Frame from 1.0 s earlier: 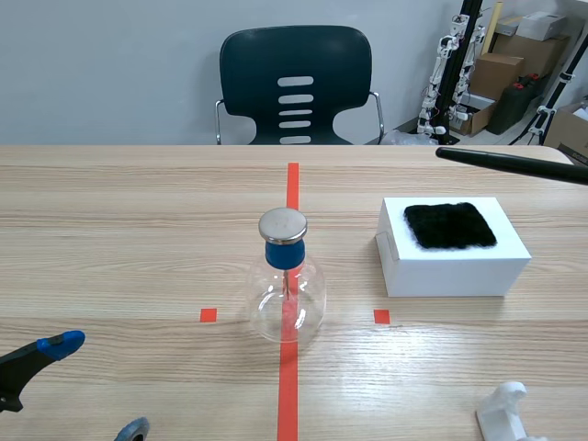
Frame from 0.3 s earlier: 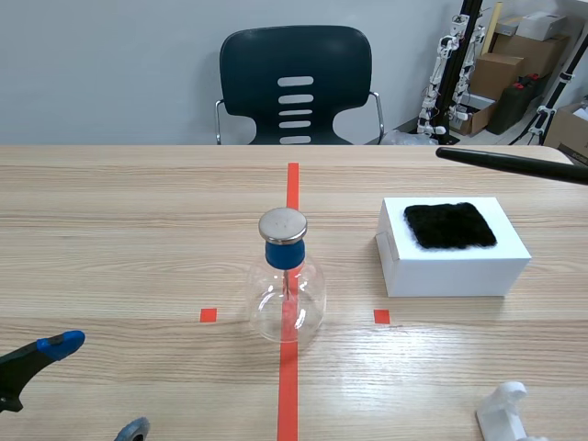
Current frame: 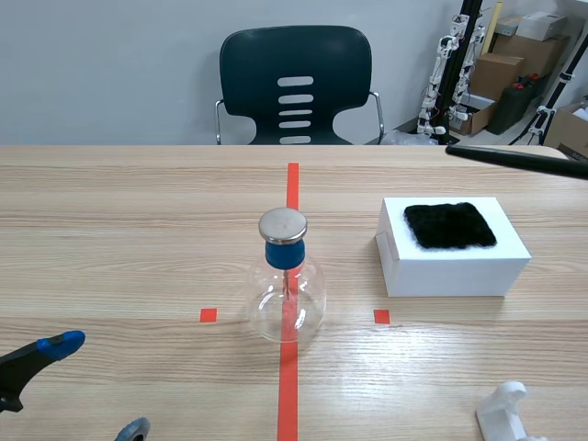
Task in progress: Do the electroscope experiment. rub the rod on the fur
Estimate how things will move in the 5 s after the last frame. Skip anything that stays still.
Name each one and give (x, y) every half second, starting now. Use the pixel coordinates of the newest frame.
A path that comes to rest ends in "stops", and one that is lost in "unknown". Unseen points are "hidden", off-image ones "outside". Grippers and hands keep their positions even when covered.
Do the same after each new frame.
black rod: (523, 161) (526, 97) (528, 115) (529, 187) (526, 205) (514, 198) (511, 192) (510, 199) (526, 210) (513, 202) (535, 217)

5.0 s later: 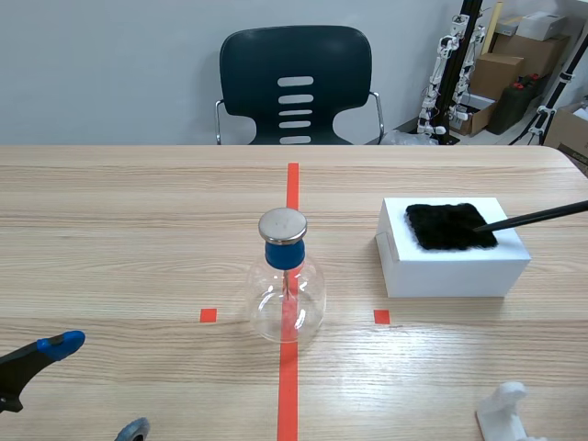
black rod: (535, 217) (516, 211) (527, 219) (539, 182) (545, 128) (555, 147) (570, 147) (573, 145) stops

